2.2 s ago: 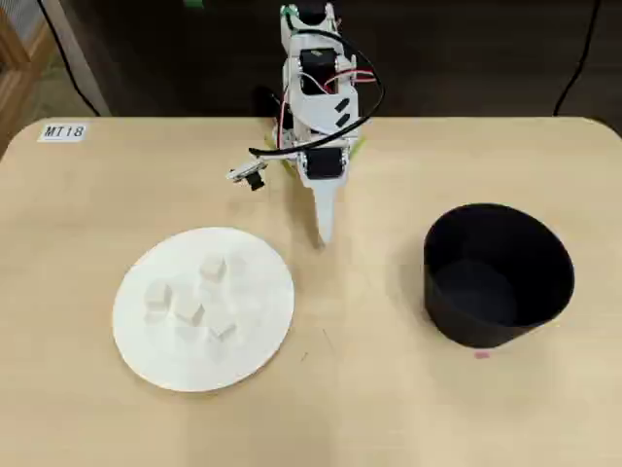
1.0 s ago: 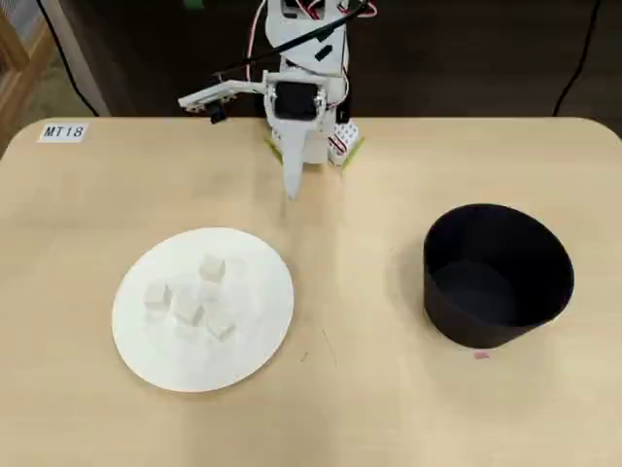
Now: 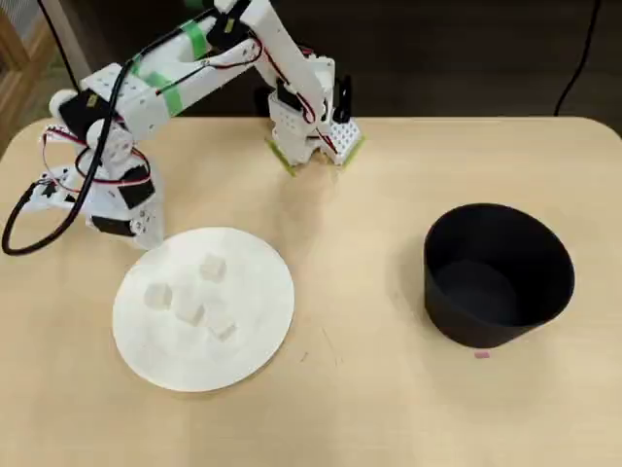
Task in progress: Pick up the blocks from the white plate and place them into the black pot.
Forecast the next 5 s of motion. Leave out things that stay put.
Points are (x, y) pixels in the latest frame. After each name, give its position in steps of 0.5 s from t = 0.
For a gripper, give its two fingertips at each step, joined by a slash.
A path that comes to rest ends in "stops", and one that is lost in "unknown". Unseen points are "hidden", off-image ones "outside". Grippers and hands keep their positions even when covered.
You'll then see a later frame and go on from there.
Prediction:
small white cube: (158, 296) (158, 296) (158, 296) (158, 296) hidden hidden hidden hidden (481, 277) (481, 287) (486, 270)
gripper: (155, 243)/(155, 244) (159, 261)/(144, 303) (170, 272)/(155, 318) (165, 285)/(150, 326) (160, 301)/(152, 322) (141, 296)/(134, 310) (336, 262)/(341, 273) (473, 234)/(486, 239) (480, 266)/(495, 271) (454, 264)/(464, 269) (265, 234)/(265, 234)

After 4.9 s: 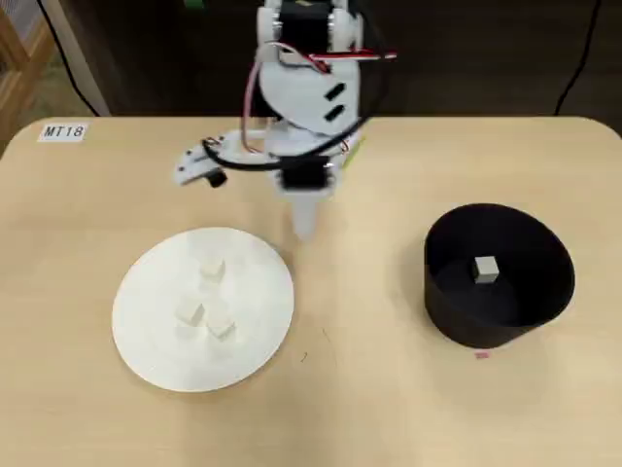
small white cube: (222, 325) (222, 325) (222, 325) (222, 325) (222, 325) (220, 325) (213, 303) (287, 260) (488, 232) (516, 297) (490, 300)
gripper: (295, 239)/(295, 239) (226, 245)/(226, 245) (223, 278)/(223, 278) (230, 306)/(204, 332) (232, 316)/(202, 348) (222, 336)/(210, 349) (218, 321)/(207, 333) (301, 244)/(297, 250) (537, 226)/(553, 225) (537, 236)/(561, 236) (513, 238)/(516, 238)

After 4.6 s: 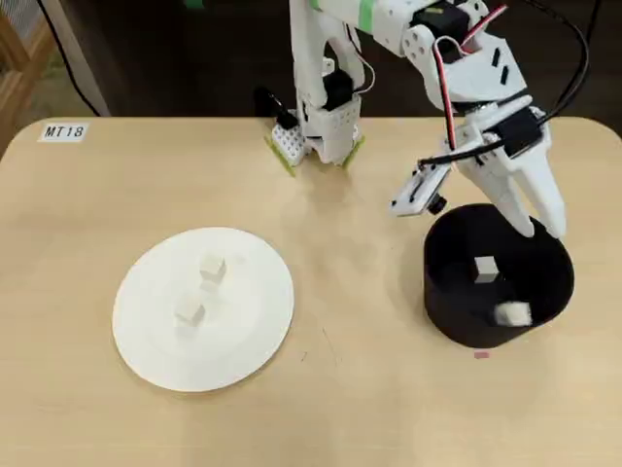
small white cube: (513, 314) (484, 297) (456, 279) (456, 279) (456, 279) (456, 279) (456, 279) (456, 279) (456, 278) stops
small white cube: (190, 310) (190, 310) (190, 310) (190, 310) (190, 310) (190, 310) (190, 310) (186, 306) (242, 301) (338, 299) (435, 298)
gripper: (537, 236)/(562, 236) (476, 238)/(476, 238) (231, 237)/(231, 237) (195, 263)/(194, 265) (203, 271)/(181, 314) (200, 282)/(172, 331) (201, 293)/(185, 319) (187, 305)/(179, 318) (322, 264)/(325, 270) (495, 243)/(510, 244) (500, 245)/(557, 251)

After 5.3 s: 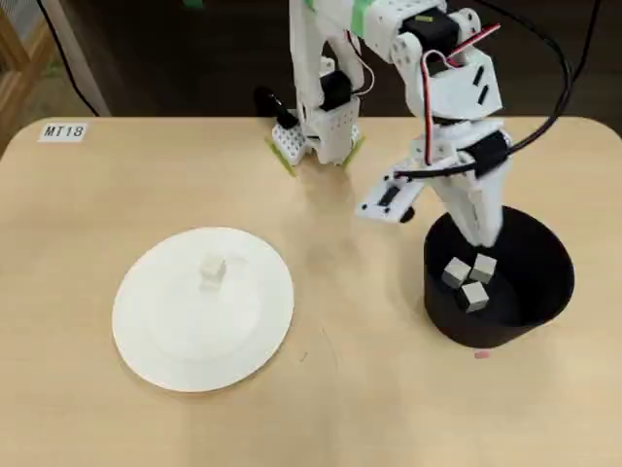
small white cube: (213, 268) (213, 268) (213, 268) (213, 268) (213, 268) (208, 269) (196, 272) (212, 273) (347, 268) (481, 262) (485, 304)
gripper: (475, 246)/(482, 247) (271, 230)/(271, 230) (211, 238)/(211, 238) (210, 261)/(199, 284) (231, 239)/(216, 289) (218, 255)/(201, 305) (212, 269)/(207, 281) (206, 275)/(200, 281) (506, 235)/(521, 232) (513, 267)/(527, 266) (499, 262)/(520, 261)

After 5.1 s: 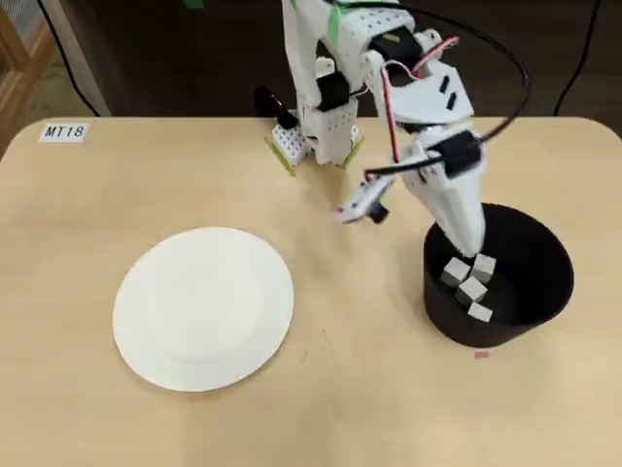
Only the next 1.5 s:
gripper: (471, 256)/(473, 256) (336, 216)/(336, 216) (325, 228)/(325, 228) (329, 235)/(329, 235)

